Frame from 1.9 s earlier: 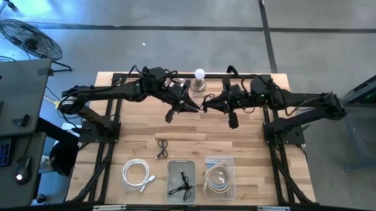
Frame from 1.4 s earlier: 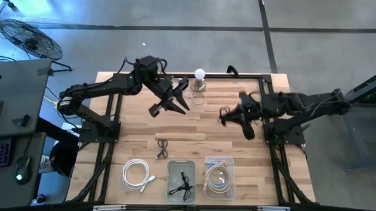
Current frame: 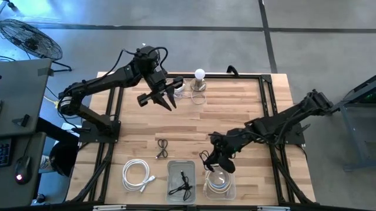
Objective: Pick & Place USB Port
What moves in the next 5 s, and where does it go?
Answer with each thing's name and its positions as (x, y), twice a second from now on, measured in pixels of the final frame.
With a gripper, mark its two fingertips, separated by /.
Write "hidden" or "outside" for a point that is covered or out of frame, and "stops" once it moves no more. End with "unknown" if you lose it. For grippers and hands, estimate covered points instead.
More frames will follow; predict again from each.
small black USB cable: (206, 159) (207, 148) (208, 137) (208, 127) (203, 124) (202, 121) (203, 119) (190, 119) (174, 136) (178, 161) (186, 173)
robot's left gripper: (175, 108)/(171, 110) (189, 108)/(186, 112) (195, 111)/(192, 115) (199, 113)/(194, 121) (202, 114)/(197, 122) (206, 115)/(201, 123) (203, 120)/(203, 120) (196, 120)/(196, 120) (169, 138)/(169, 138) (180, 162)/(180, 162) (186, 175)/(186, 175)
robot's right gripper: (206, 163)/(206, 163) (205, 142)/(205, 142) (206, 133)/(206, 133) (208, 131)/(208, 131) (203, 127)/(203, 126) (202, 124)/(202, 124) (202, 124)/(202, 123) (203, 131)/(201, 123) (205, 136)/(203, 126) (215, 130)/(212, 120) (225, 142)/(220, 132)

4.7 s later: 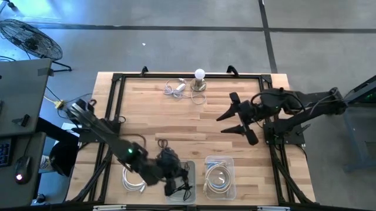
robot's left gripper: (187, 172)/(187, 172) (178, 170)/(178, 170) (179, 174)/(179, 174) (185, 176)/(185, 176) (179, 171)/(180, 175) (169, 158)/(171, 162) (160, 145)/(162, 149) (155, 147)/(157, 151) (160, 149)/(163, 152) (162, 148)/(164, 151) (163, 145)/(165, 149)
robot's right gripper: (220, 132)/(216, 121) (228, 148)/(222, 137) stops

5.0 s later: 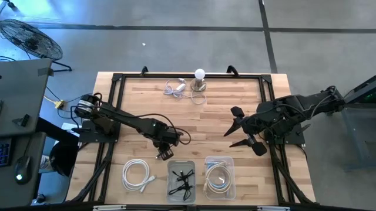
robot's left gripper: (163, 145)/(165, 149) (163, 144)/(165, 148) (168, 142)/(170, 145) (174, 139)/(176, 143) (174, 141)/(176, 144) (170, 140)/(171, 146) (172, 139)/(174, 150) (171, 144)/(175, 153) (170, 148)/(173, 158) (160, 141)/(164, 151) (154, 138)/(159, 147)
robot's right gripper: (229, 147)/(224, 137) (230, 147)/(225, 137) (229, 146)/(225, 137) (228, 144)/(224, 134) (227, 142)/(223, 132) (224, 137)/(221, 127) (223, 136)/(221, 126) (225, 140)/(222, 130) stops

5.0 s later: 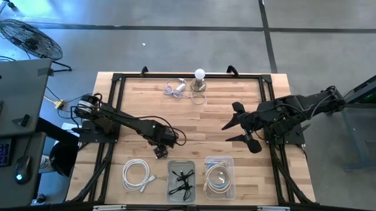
robot's left gripper: (154, 138)/(159, 147) (158, 138)/(161, 148) (157, 139)/(163, 148) (161, 147)/(168, 155) (162, 149)/(162, 150) (164, 138)/(164, 138) (172, 154)/(172, 154) (182, 173)/(182, 173) (185, 180)/(185, 180) (184, 180)/(185, 181) (185, 176)/(186, 178)
robot's right gripper: (226, 140)/(222, 130) (226, 141)/(222, 131) (226, 141)/(222, 131) (229, 145)/(225, 136) (232, 147)/(227, 137) (232, 147)/(227, 137) (232, 147)/(227, 137) (232, 147)/(227, 138) (235, 153)/(230, 143) (237, 156)/(231, 146) (237, 156)/(231, 146)

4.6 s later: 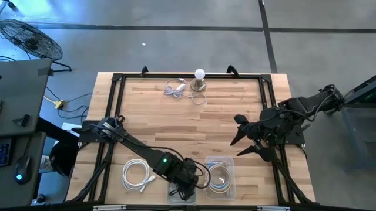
robot's left gripper: (184, 179)/(185, 181) (184, 175)/(185, 177) (157, 167)/(157, 168) (131, 176)/(132, 177) (146, 168)/(147, 170) (140, 147)/(141, 149) (136, 146)/(137, 148) (138, 147)/(139, 148) (132, 150)/(134, 152) (127, 159)/(132, 167) (129, 160)/(133, 169)
robot's right gripper: (237, 156)/(231, 146) (237, 156)/(231, 146) (238, 156)/(232, 147) (238, 157)/(232, 147) (236, 155)/(230, 145) (235, 155)/(230, 145) (228, 145)/(224, 135) (226, 142)/(222, 131) (227, 142)/(224, 132) (230, 146)/(225, 137) (232, 151)/(227, 141)

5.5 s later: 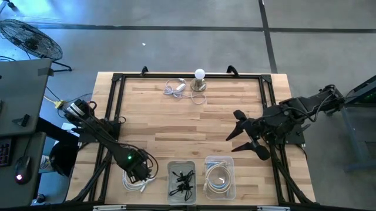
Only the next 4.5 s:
coiled white cable: (137, 175) (137, 178) (135, 176) (147, 156) (167, 134) (187, 112) (188, 112) stops
robot's left gripper: (128, 162)/(131, 170) (128, 163)/(131, 170) (129, 163)/(130, 164) (140, 143)/(140, 145) (158, 113)/(159, 115) (176, 96)/(177, 97) (180, 94)/(181, 96) (182, 96)/(183, 97) stops
robot's right gripper: (232, 151)/(227, 141) (231, 151)/(226, 141) (230, 150)/(225, 140) (230, 149)/(224, 139) (217, 148)/(212, 136) (208, 135)/(206, 123) (202, 133)/(200, 122) (201, 130)/(199, 119) (206, 125)/(206, 115) (198, 128)/(197, 119)

